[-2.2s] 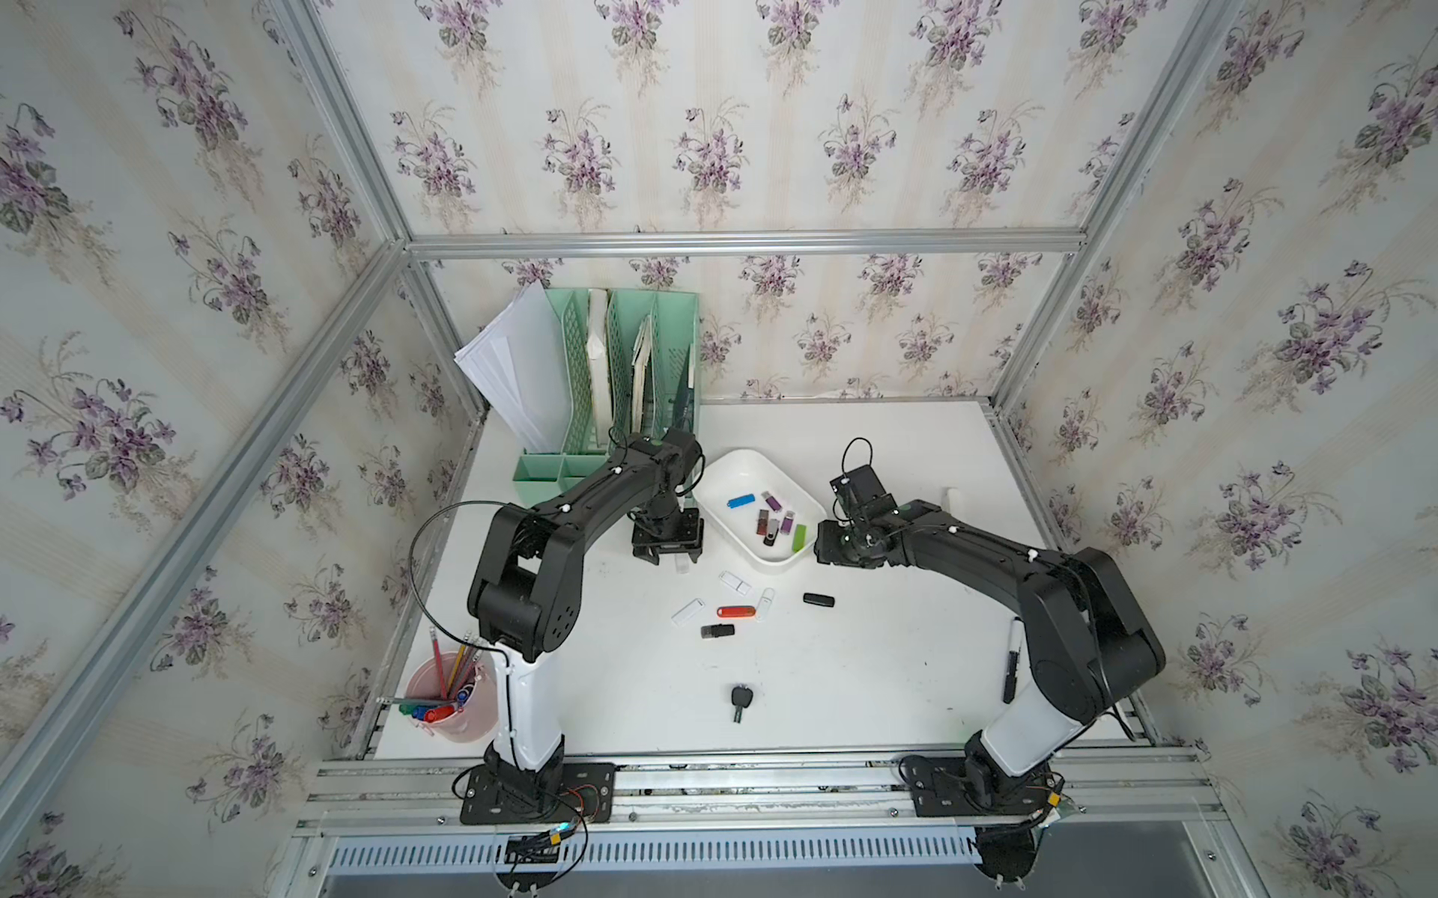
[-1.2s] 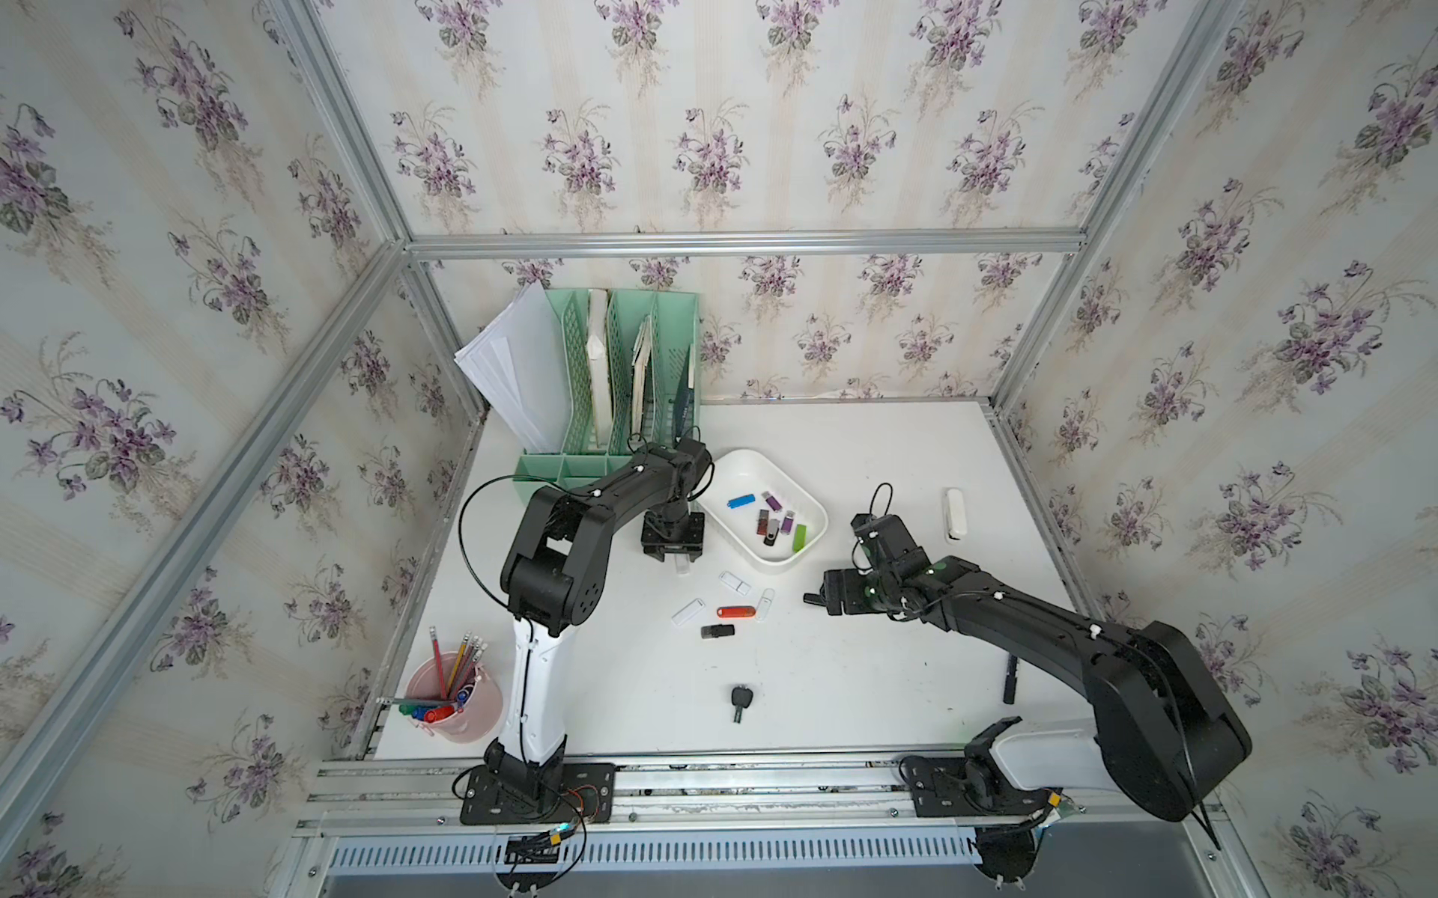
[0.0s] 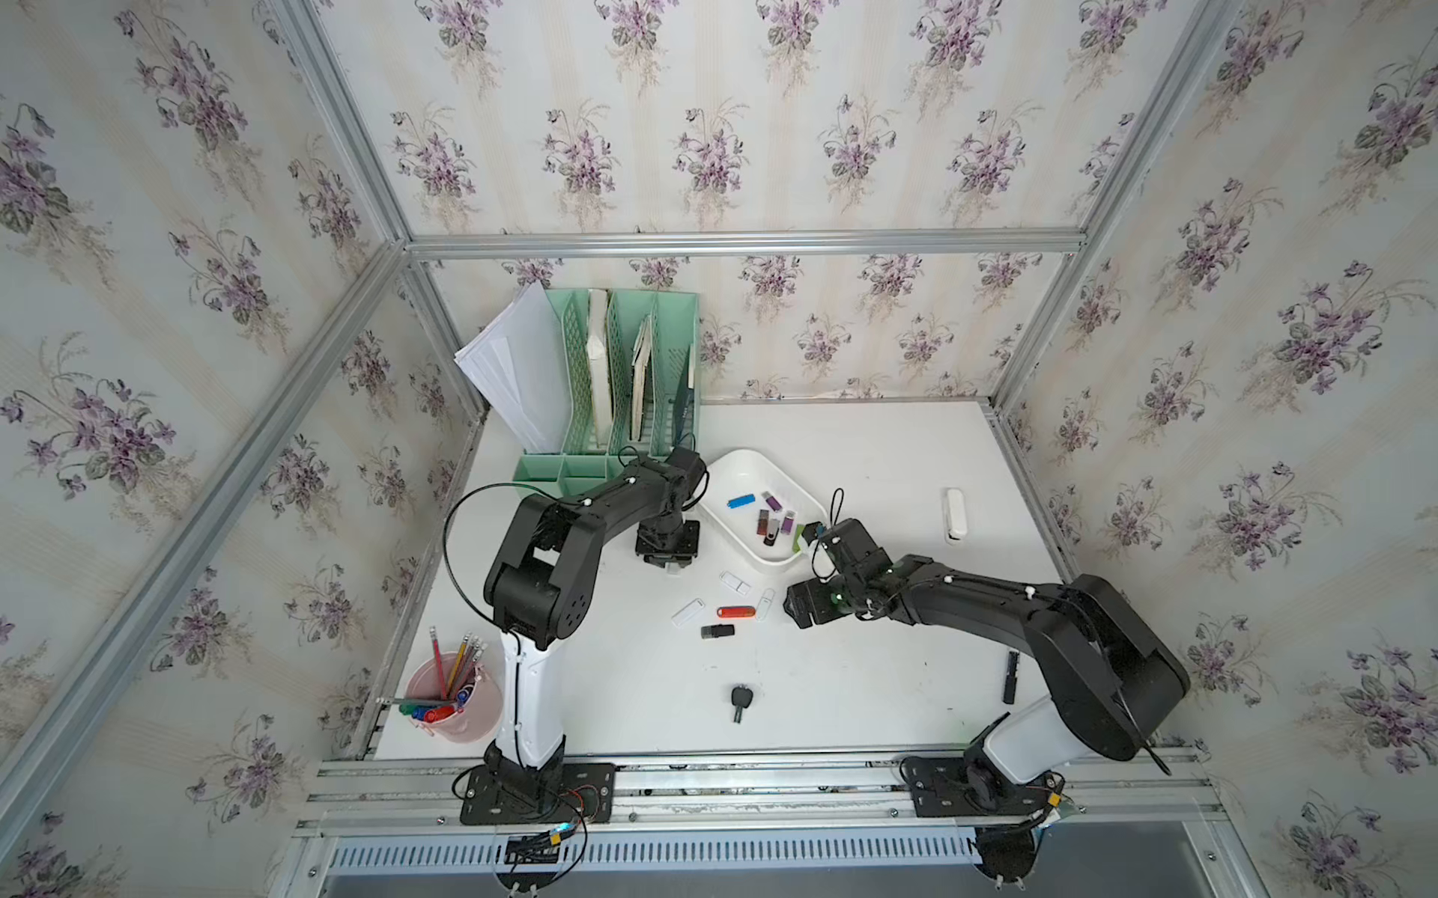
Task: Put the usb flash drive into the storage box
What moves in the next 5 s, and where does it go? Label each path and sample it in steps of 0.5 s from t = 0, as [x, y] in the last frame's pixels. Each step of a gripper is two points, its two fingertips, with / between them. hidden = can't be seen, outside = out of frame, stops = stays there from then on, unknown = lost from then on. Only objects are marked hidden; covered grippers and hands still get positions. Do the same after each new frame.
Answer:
robot's left gripper: [664, 569]/[683, 569] [661, 573]/[680, 573] [660, 574]/[679, 574] [660, 574]/[679, 575] [660, 575]/[678, 575] [661, 576]/[676, 576] [661, 576]/[676, 576] [661, 578]/[675, 578] [655, 581]/[669, 581] [678, 528]/[692, 527] [718, 497]/[732, 497]
robot's right gripper: [785, 609]/[826, 595] [781, 625]/[817, 611] [786, 613]/[818, 600] [793, 614]/[812, 606] [799, 618]/[811, 613] [803, 616]/[813, 612] [800, 585]/[810, 582] [778, 618]/[815, 602] [785, 581]/[829, 572] [847, 523]/[894, 529] [836, 509]/[880, 512]

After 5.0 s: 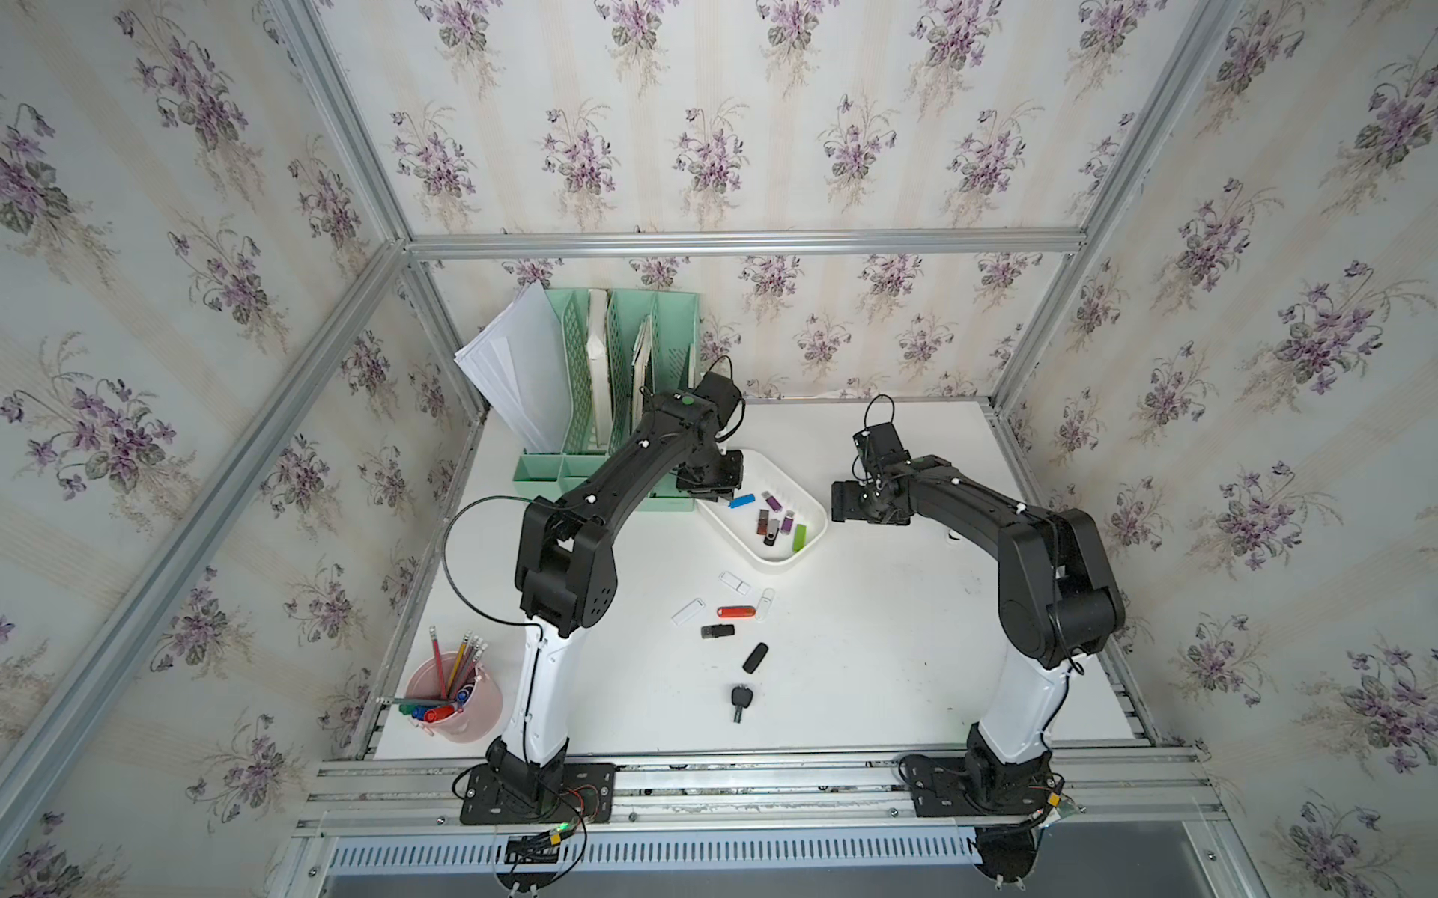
white storage box: [759, 507] [753, 519] [757, 521] [757, 521] [757, 521] [757, 521] [771, 514] [798, 507] stops
white usb flash drive: hidden hidden hidden [739, 530] [739, 530] [739, 530] [748, 525] [777, 516] stops
robot's left gripper: [718, 497]/[732, 497] [728, 508]/[741, 508] [738, 524]/[751, 524] [733, 531]/[754, 532] [666, 523]/[700, 520] [684, 532]/[719, 522] [721, 521]/[754, 512] [750, 498]/[783, 489] [669, 582]/[707, 580] [660, 601]/[696, 605] [664, 607]/[697, 615]
robot's right gripper: [836, 509]/[880, 512] [818, 531]/[861, 529] [831, 539]/[877, 539] [837, 543]/[883, 543] [836, 549]/[884, 550] [839, 556]/[888, 556] [843, 560]/[892, 561] [849, 574]/[900, 577] [789, 614]/[834, 611] [769, 633]/[813, 634] [763, 638]/[807, 642]

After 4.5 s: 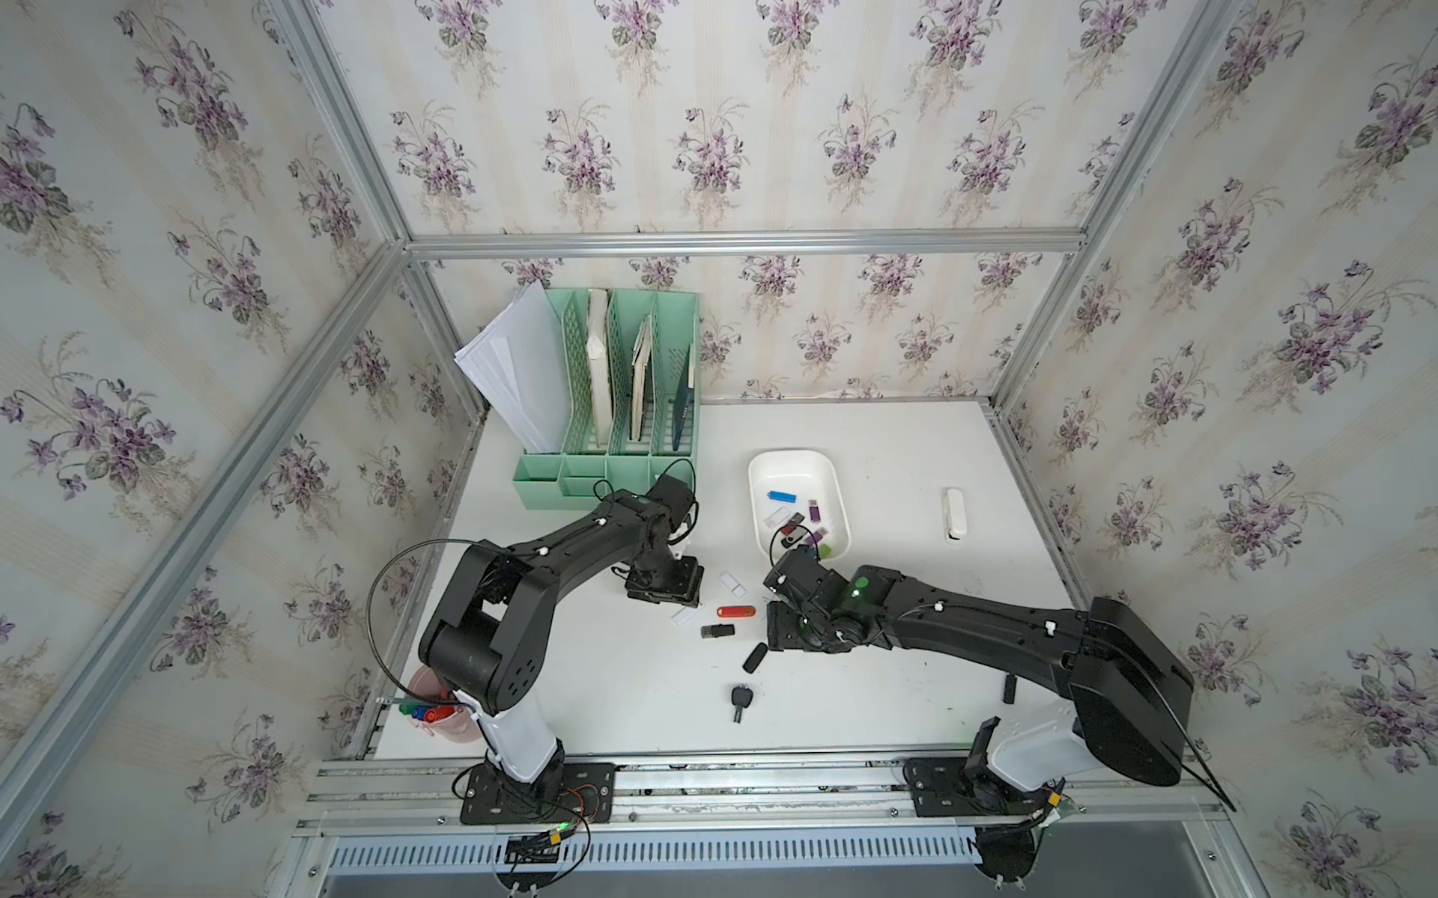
robot's right gripper: [769, 633]/[813, 634] [763, 638]/[807, 642] [758, 647]/[801, 652] [742, 654]/[783, 658] [742, 652]/[781, 654] [747, 659]/[774, 659] [755, 660]/[773, 660] [757, 660]/[770, 660] [755, 646]/[768, 646] [796, 549]/[809, 551] [787, 494]/[798, 495]

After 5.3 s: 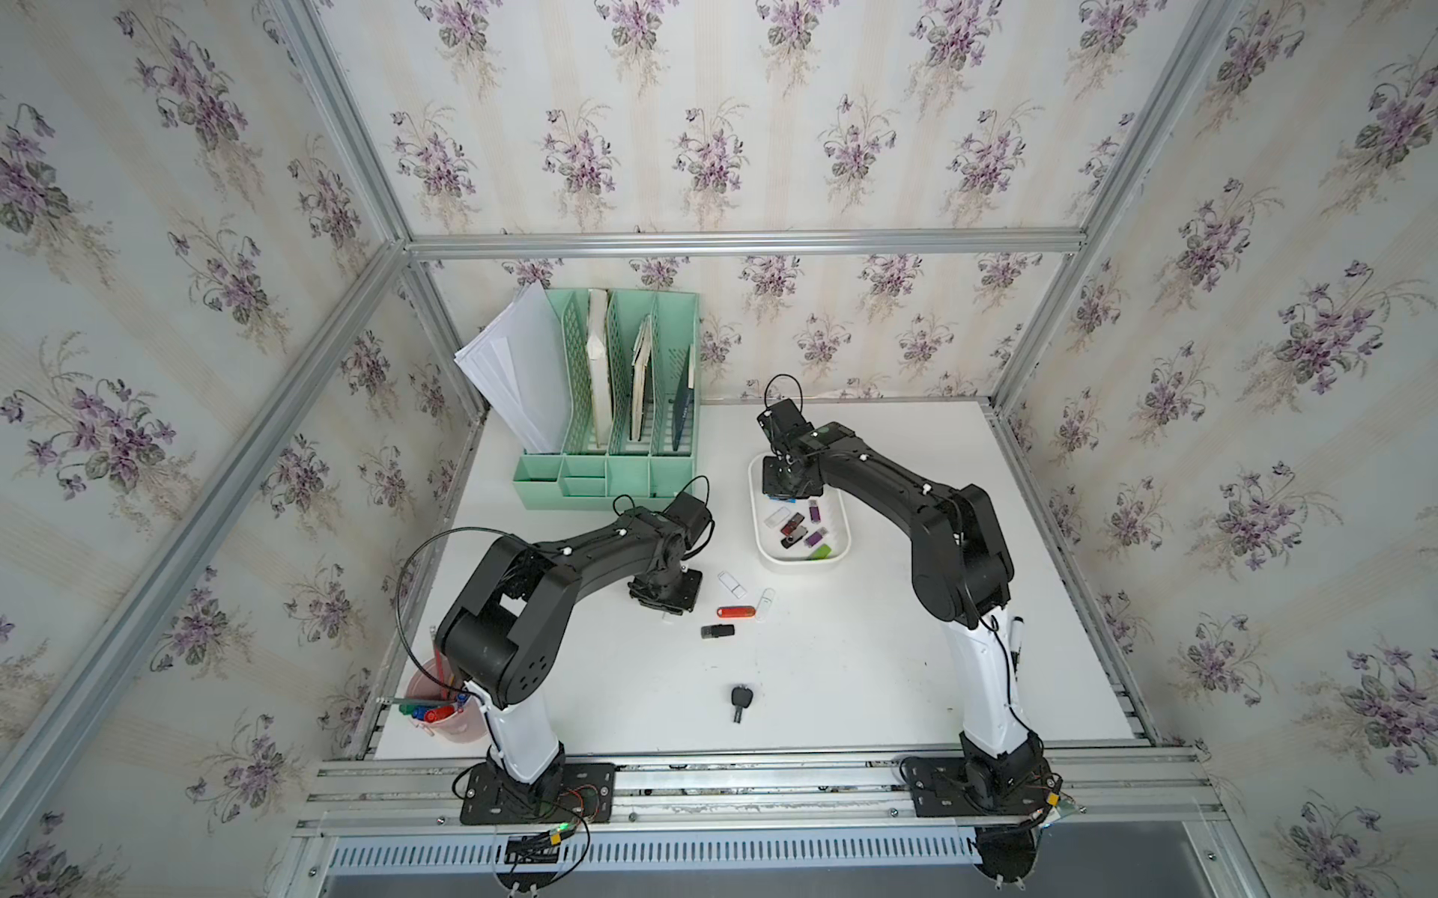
white storage box: [798, 507] [798, 507] [798, 507] [798, 507] [798, 507] [798, 507] [771, 507] stops
robot's left gripper: [665, 615]/[676, 618] [665, 615]/[677, 618] [665, 615]/[677, 618] [664, 615]/[678, 618] [665, 611]/[678, 614] [671, 564]/[685, 567] [680, 542]/[695, 545] [698, 528]/[713, 530] [731, 517]/[745, 519] [743, 521]/[756, 523] [737, 527]/[750, 530]
robot's right gripper: [778, 487]/[789, 487] [802, 483]/[813, 483] [801, 492]/[812, 492] [794, 487]/[821, 487] [828, 473]/[859, 477] [863, 511]/[893, 517] [821, 540]/[851, 541] [813, 554]/[843, 557] [837, 571]/[868, 575] [845, 574]/[877, 579] [849, 578]/[880, 583]

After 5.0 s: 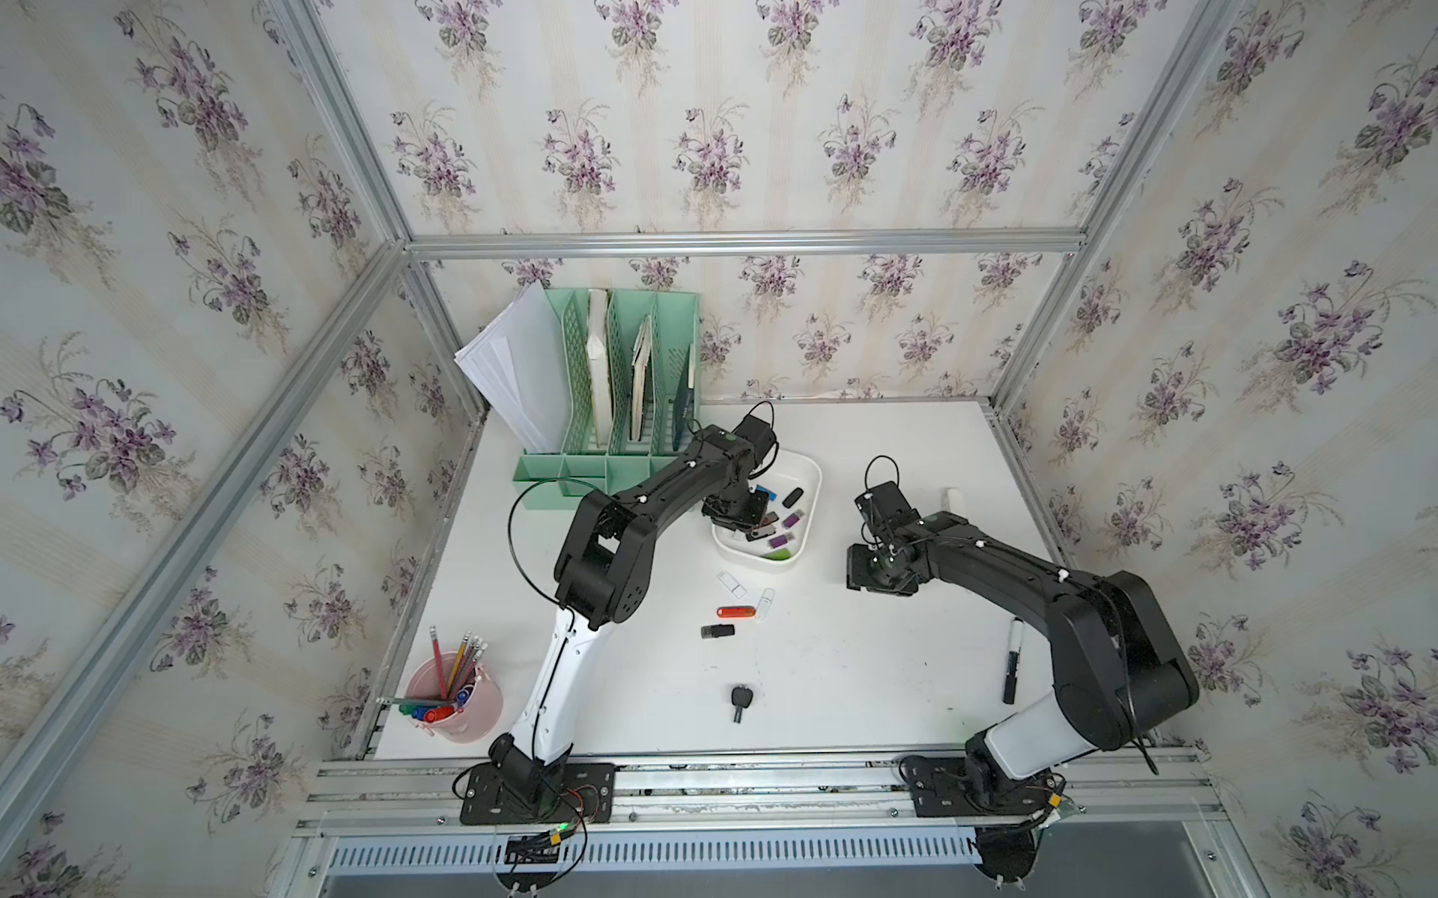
white storage box: [766, 507] [766, 507] [766, 507] [766, 507] [810, 525] [825, 539] [827, 541] [853, 547] [872, 552] stops
black usb flash drive: [793, 496] [793, 496] [793, 496] hidden hidden hidden hidden hidden [867, 541] stops
white usb flash drive: hidden hidden [755, 510] hidden [793, 530] hidden hidden hidden [856, 577] stops
slim white usb flash drive: hidden hidden [737, 525] hidden [786, 546] [798, 565] hidden hidden [856, 588] stops
robot's left gripper: [737, 527]/[750, 530] [732, 531]/[748, 536] [717, 486]/[753, 493] [636, 535]/[677, 538] [631, 541]/[672, 543] [635, 547]/[676, 547] [633, 556]/[674, 557] stops
robot's right gripper: [849, 578]/[880, 583] [849, 579]/[880, 583] [817, 538]/[852, 542] [738, 536]/[771, 535] [785, 579]/[821, 580] [808, 562]/[846, 562] [802, 581]/[856, 583] [846, 557]/[901, 567] [829, 513]/[882, 517] [836, 495]/[890, 491] [845, 517]/[896, 510]

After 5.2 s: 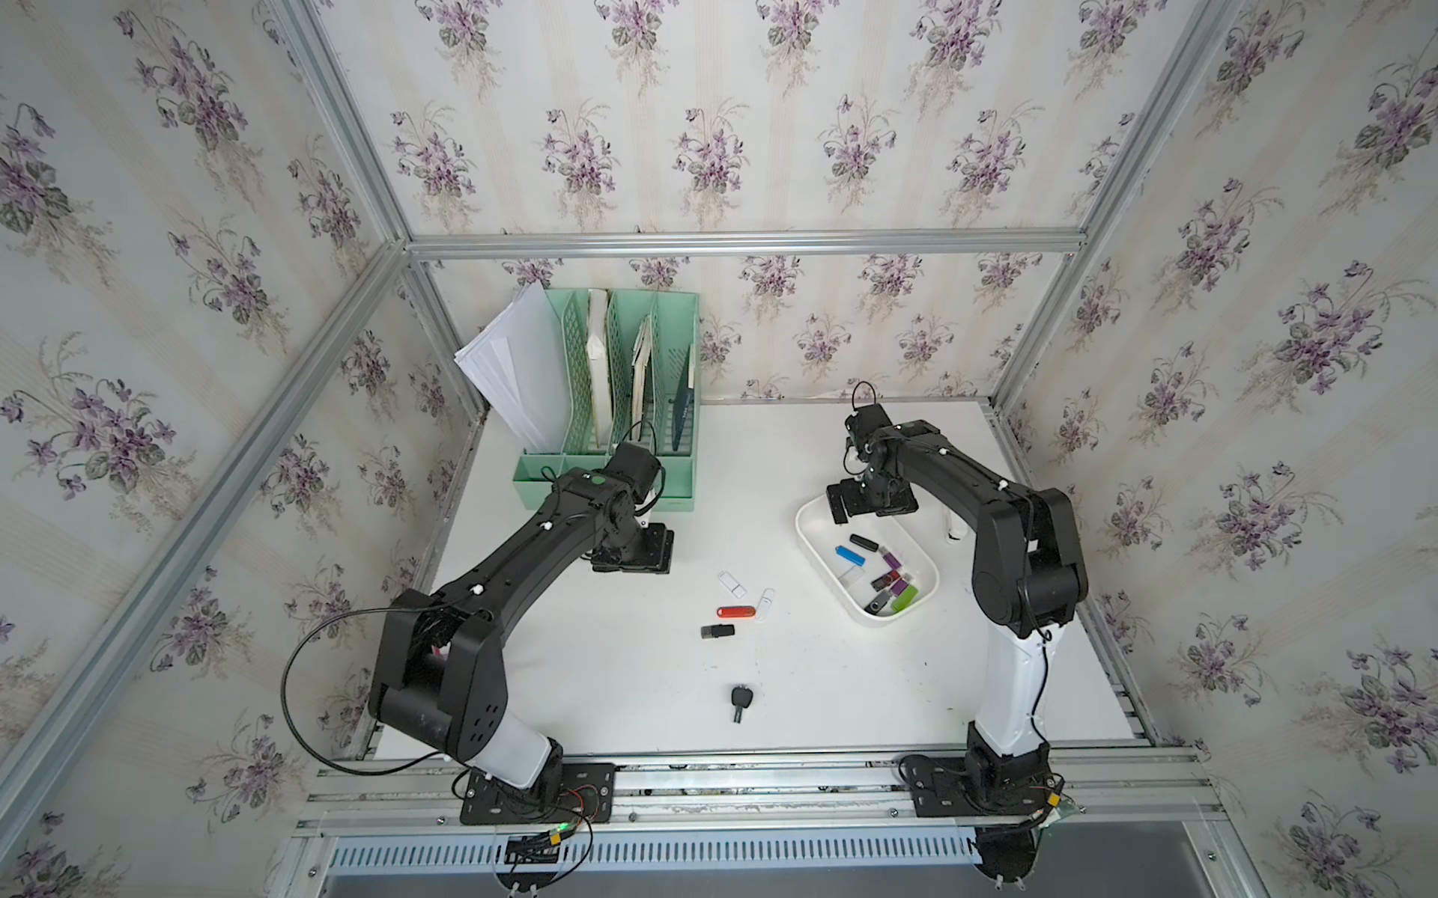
robot's left gripper: [626, 566]/[667, 567] [624, 575]/[666, 576] [625, 598]/[666, 600] [628, 605]/[669, 608] [631, 609]/[672, 612] [632, 610]/[673, 614] [639, 616]/[678, 623] [647, 621]/[686, 629] [650, 621]/[689, 630] [675, 606]/[711, 619] [681, 609]/[715, 626]
robot's right gripper: [835, 521]/[885, 513] [823, 520]/[872, 513] [741, 582]/[783, 577] [750, 598]/[794, 600] [748, 601]/[785, 602] [753, 603]/[784, 602] [757, 607]/[779, 606] [761, 607]/[772, 607] [757, 567]/[767, 568] [830, 538]/[841, 540] [820, 536]/[830, 538]

